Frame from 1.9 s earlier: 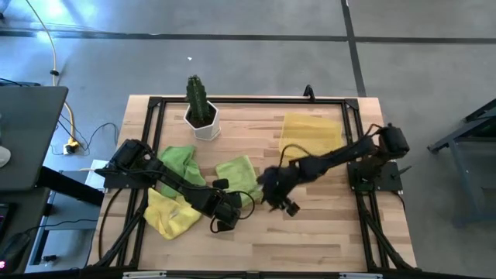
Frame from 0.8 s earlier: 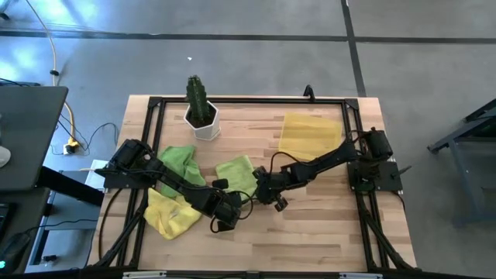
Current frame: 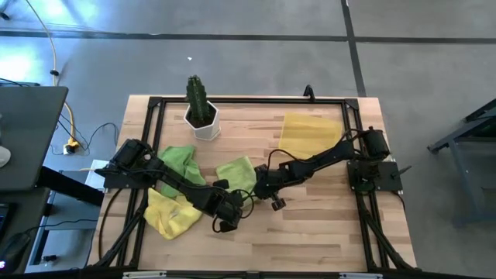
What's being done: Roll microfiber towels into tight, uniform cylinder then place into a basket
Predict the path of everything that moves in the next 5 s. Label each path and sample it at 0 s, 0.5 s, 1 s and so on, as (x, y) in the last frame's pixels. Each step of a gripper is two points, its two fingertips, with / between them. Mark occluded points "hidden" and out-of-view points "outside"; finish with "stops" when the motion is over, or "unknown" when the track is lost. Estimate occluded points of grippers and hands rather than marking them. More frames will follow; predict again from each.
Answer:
light green microfiber towel: (239, 181) (245, 181) (250, 181) (253, 181) (253, 181) (253, 181) (253, 181) (253, 181) (252, 181) (251, 186) (251, 188)
robot's left gripper: (233, 205)/(234, 208) (234, 205)/(234, 208) (244, 207)/(243, 210) (244, 194)/(244, 197) (240, 204)/(240, 209) (242, 193)/(242, 201) (241, 198)/(241, 206) (241, 190)/(241, 198) (241, 194)/(241, 198) (239, 207)/(239, 207) (237, 211)/(237, 211)
robot's right gripper: (261, 193)/(261, 193) (267, 200)/(267, 200) (267, 195)/(267, 195) (268, 195)/(268, 195) (268, 195)/(268, 195) (268, 195)/(268, 195) (268, 195)/(268, 195) (268, 195)/(268, 195) (268, 195)/(268, 195) (269, 194)/(267, 190) (274, 203)/(270, 198)

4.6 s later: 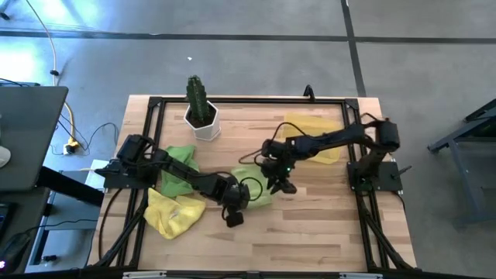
robot's left gripper: (239, 208)/(239, 209) (237, 211)/(237, 211) (237, 209)/(237, 210) (240, 208)/(240, 208) (242, 206)/(242, 206) (243, 206)/(243, 207) (242, 206)/(243, 208) (246, 203)/(245, 208) (247, 194)/(247, 199) (244, 195)/(244, 200) (243, 197)/(244, 201)
robot's right gripper: (271, 195)/(268, 191) (272, 202)/(269, 197) (278, 194)/(276, 191) (279, 204)/(275, 196) (274, 206)/(269, 196) (270, 204)/(268, 199) (271, 202)/(271, 201) (271, 197)/(271, 197) (272, 196)/(272, 196) (273, 196)/(273, 196) (276, 195)/(274, 189)

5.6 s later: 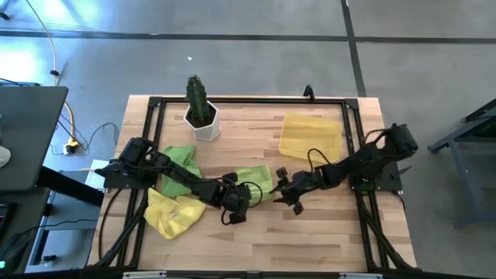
robot's left gripper: (244, 195)/(245, 199) (245, 200)/(246, 204) (247, 203)/(247, 208) (250, 202)/(250, 207) (247, 208)/(246, 213) (249, 196)/(249, 200) (250, 189)/(250, 193) (247, 190)/(247, 194) (248, 194)/(248, 198) (248, 189)/(248, 196) (248, 194)/(247, 204)

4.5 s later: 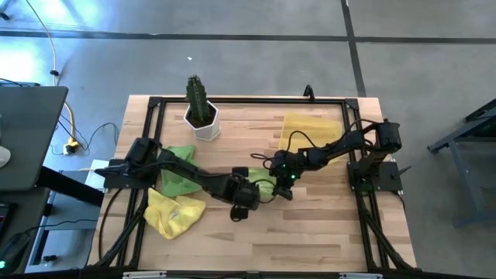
light green microfiber towel: (259, 184) (259, 185) (258, 186) (259, 188) (260, 190) (259, 193) (259, 198) stops
robot's left gripper: (248, 189)/(248, 196) (248, 194)/(247, 204) (247, 194)/(248, 203) (247, 205)/(247, 206) (250, 210)/(250, 210) (249, 215)/(249, 215) (245, 215)/(245, 215) (245, 206)/(245, 207) stops
robot's right gripper: (274, 195)/(274, 195) (274, 196)/(274, 196) (274, 196)/(274, 196) (274, 197)/(274, 196) (274, 197)/(274, 196) (273, 199)/(272, 197) (278, 208)/(272, 202) (277, 215)/(269, 207) (277, 212)/(270, 205) (279, 215)/(271, 208) (275, 212)/(268, 205)

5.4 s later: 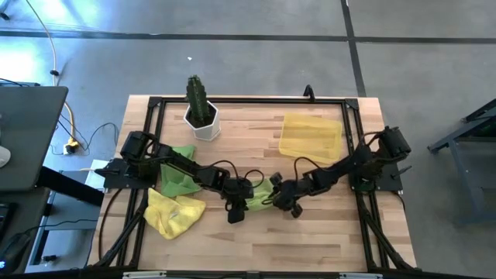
robot's left gripper: (246, 209)/(246, 210) (249, 210)/(249, 212) (249, 209)/(249, 213) (252, 205)/(252, 210) (250, 198)/(250, 207) (249, 202)/(249, 208) (248, 213)/(248, 214) (253, 214)/(253, 215) (253, 212)/(253, 214) (252, 207)/(252, 213) (248, 214)/(248, 221)
robot's right gripper: (273, 203)/(268, 196) (274, 203)/(273, 202) (275, 200)/(275, 200) (275, 199)/(275, 199) (275, 199)/(275, 199) (275, 199)/(274, 198) (284, 201)/(280, 195) (281, 210)/(277, 205) (281, 213)/(277, 207) (282, 214)/(277, 205) (279, 207)/(279, 207)

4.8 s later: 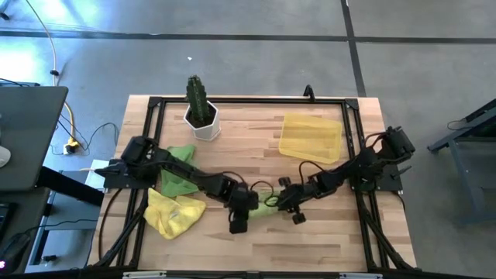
robot's left gripper: (248, 214)/(248, 220) (253, 214)/(252, 220) (253, 208)/(252, 214) (259, 205)/(258, 211) (253, 203)/(251, 212) (251, 205)/(251, 210) (253, 215)/(253, 216) (256, 209)/(256, 209) (257, 211)/(257, 211) (258, 211)/(258, 212) (256, 202)/(256, 206)
robot's right gripper: (279, 209)/(278, 205) (279, 208)/(279, 208) (279, 207)/(279, 207) (279, 207)/(279, 207) (278, 207)/(278, 207) (280, 208)/(278, 204) (287, 215)/(282, 208) (285, 222)/(281, 216) (281, 208)/(279, 202) (284, 206)/(281, 199) (285, 201)/(285, 201)

